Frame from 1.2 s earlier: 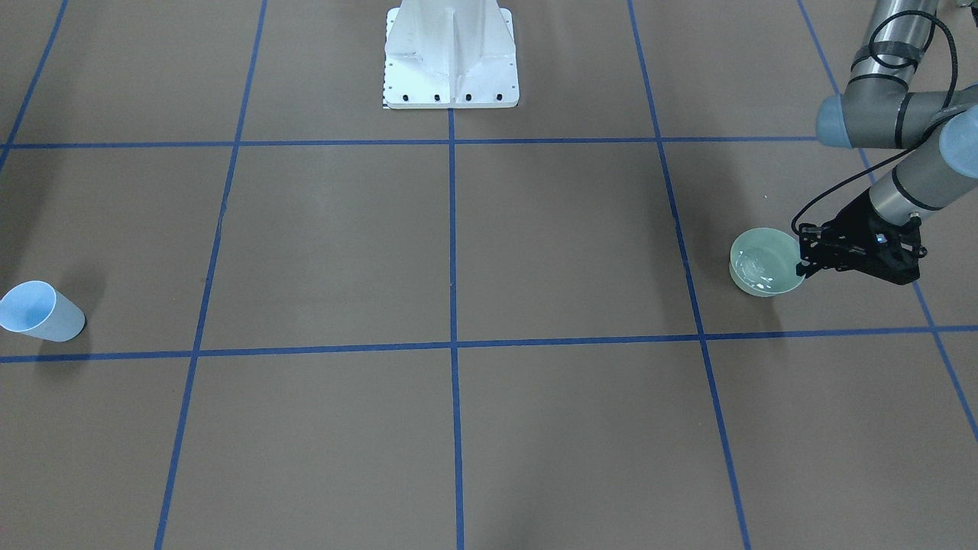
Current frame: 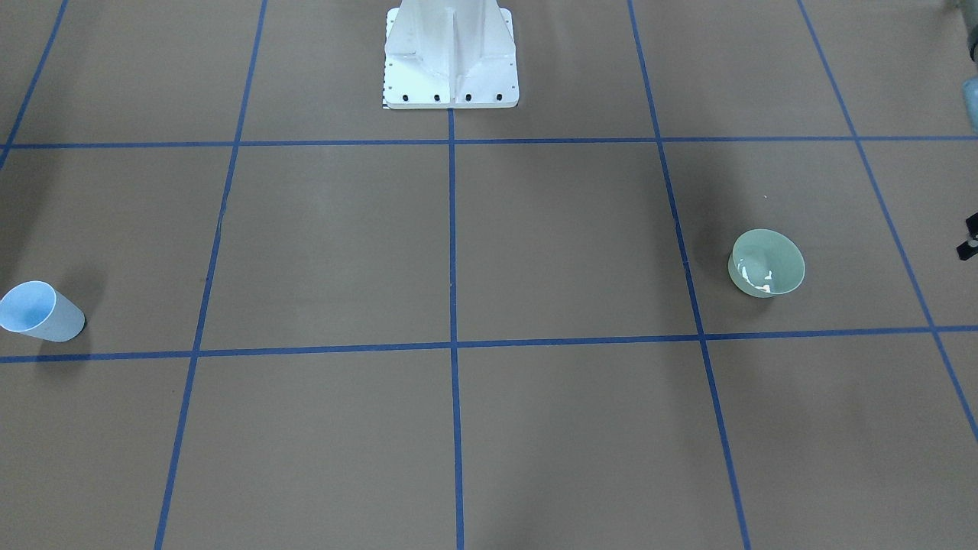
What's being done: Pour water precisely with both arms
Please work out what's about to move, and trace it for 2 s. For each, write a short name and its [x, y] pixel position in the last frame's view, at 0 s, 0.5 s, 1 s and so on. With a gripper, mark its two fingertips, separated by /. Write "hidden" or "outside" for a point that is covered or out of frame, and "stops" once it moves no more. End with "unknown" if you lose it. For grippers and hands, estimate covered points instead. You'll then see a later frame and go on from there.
robot's left gripper: outside/[946, 262] outside outside outside outside

